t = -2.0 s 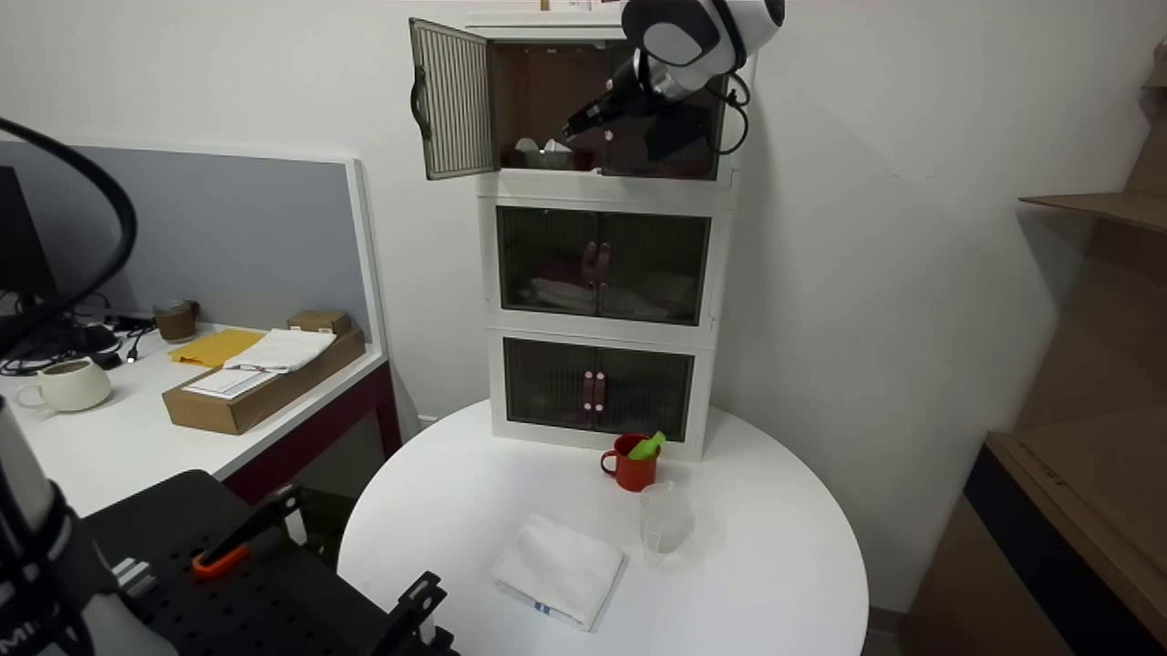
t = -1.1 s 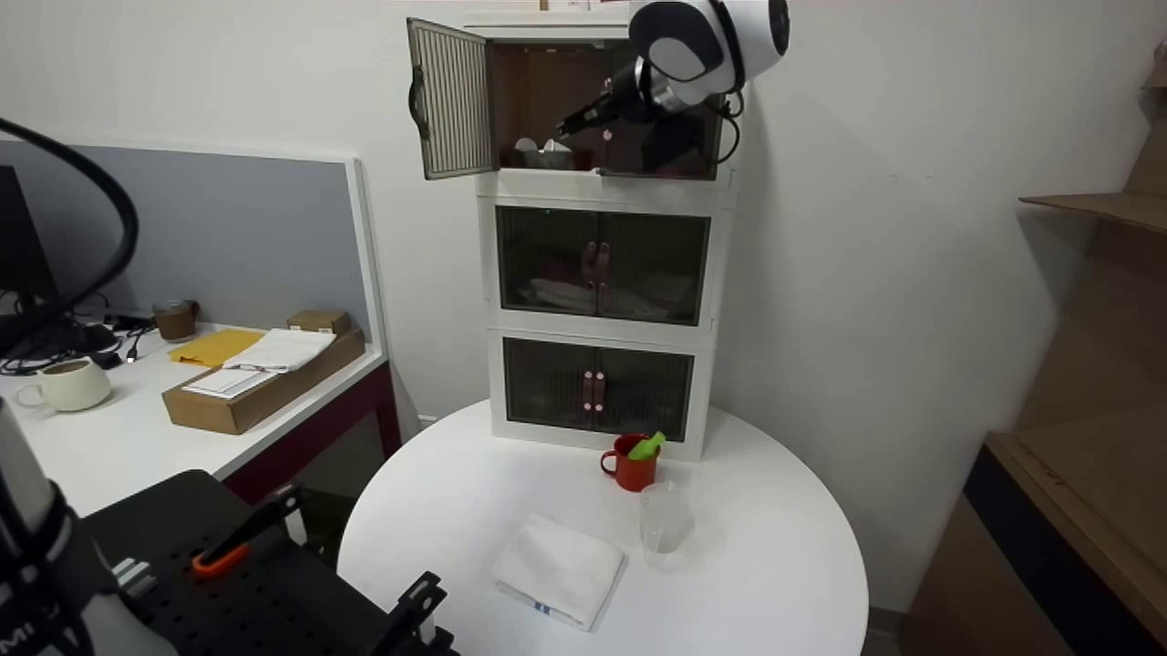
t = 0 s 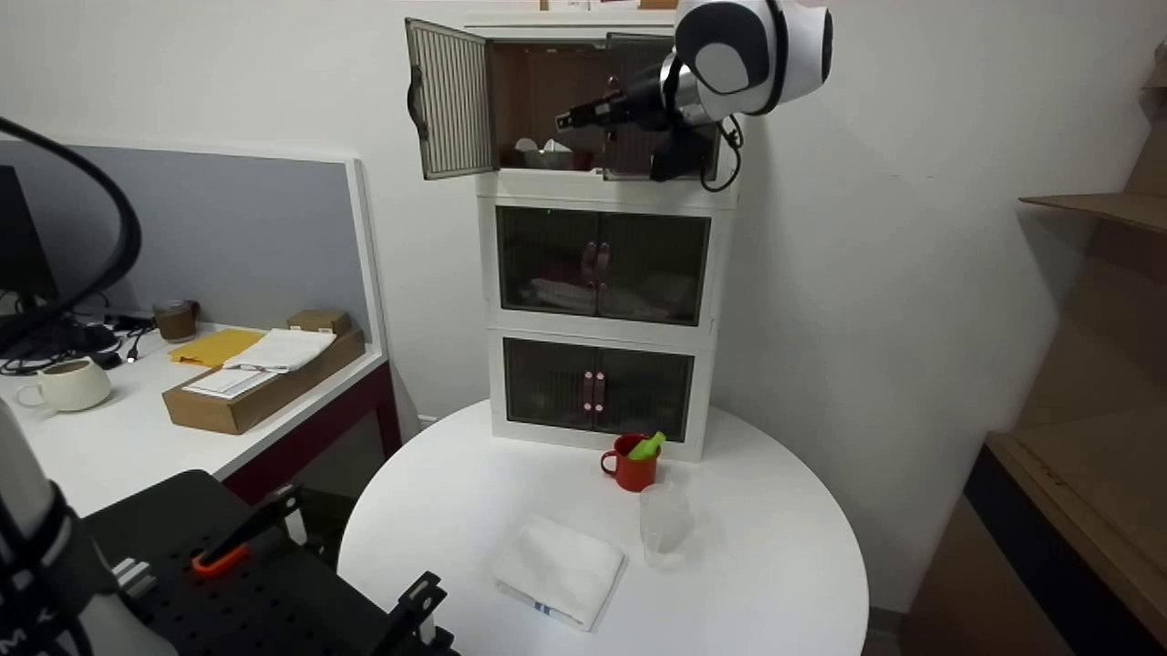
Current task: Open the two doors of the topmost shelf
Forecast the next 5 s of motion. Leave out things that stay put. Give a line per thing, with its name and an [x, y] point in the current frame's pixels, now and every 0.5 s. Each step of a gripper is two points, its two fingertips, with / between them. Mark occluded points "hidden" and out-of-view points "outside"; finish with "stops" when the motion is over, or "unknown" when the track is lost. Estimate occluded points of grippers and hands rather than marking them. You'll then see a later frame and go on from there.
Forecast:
gripper: [591, 125]/[556, 130] [603, 122]/[560, 115] [617, 86]/[566, 78] [620, 29]/[562, 18] [630, 25]/[568, 15] [631, 17]/[568, 8] [621, 17]/[570, 4] [643, 12]/outside [662, 14]/outside [650, 38]/[634, 17] [649, 28]/[634, 7]

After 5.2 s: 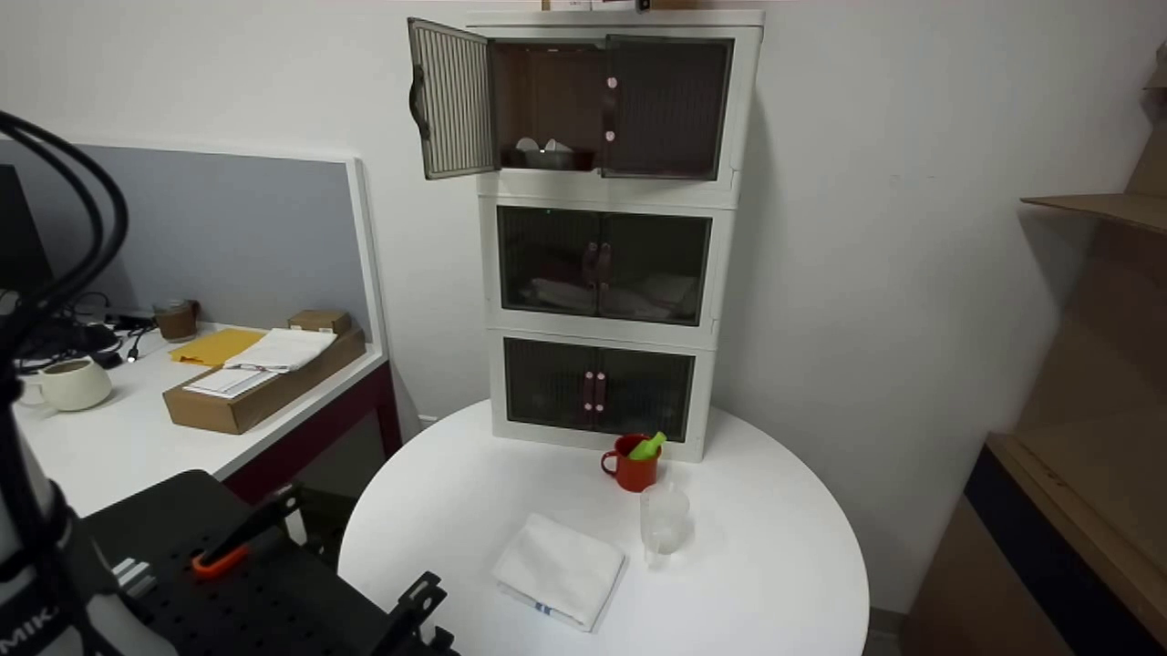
gripper: [645, 10]/outside outside [629, 2]/outside [636, 52]/[621, 33] [635, 76]/[621, 58] [620, 30]/[604, 11] [617, 25]/[601, 6] [624, 47]/[608, 28] [625, 70]/[609, 50] [652, 87]/[638, 72] [688, 94]/[675, 80]

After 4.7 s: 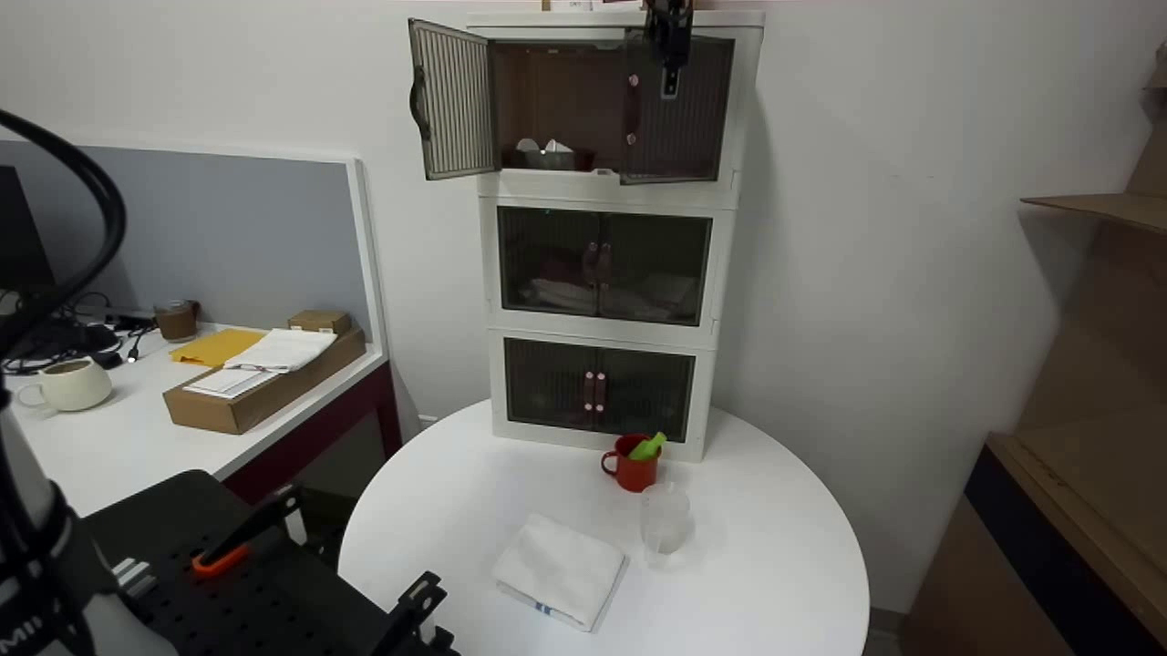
translucent ribbed cabinet door: [675, 108] [697, 106] [700, 106] [711, 106] [709, 106] [709, 106] [715, 106] [731, 107] [746, 108] [712, 106] [684, 106]
gripper: [669, 98]/[656, 84] [703, 87]/[689, 74] [708, 86]/[695, 73] [737, 36]/[713, 19] outside outside [691, 56]/[643, 50] [745, 83]/[692, 86] [748, 75]/[696, 74] [653, 93]/[603, 85] [544, 191]/[497, 182]

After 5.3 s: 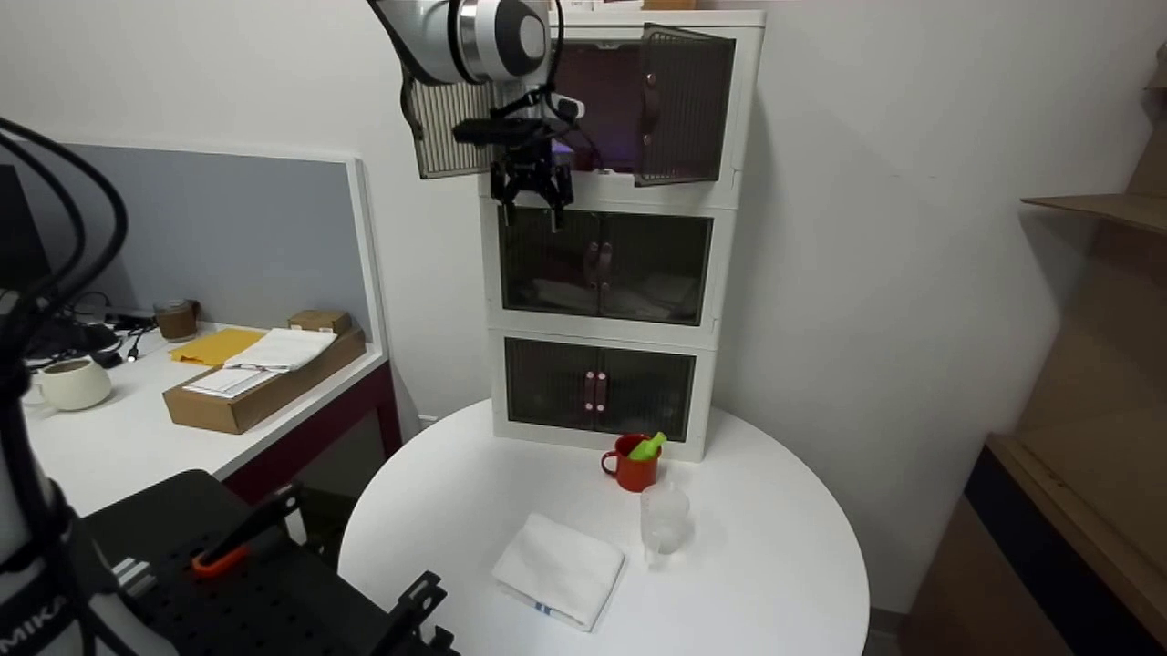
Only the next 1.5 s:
gripper: [557, 230]/[515, 225] [566, 272]/[525, 262] [574, 249]/[522, 250] [576, 174]/[520, 179]

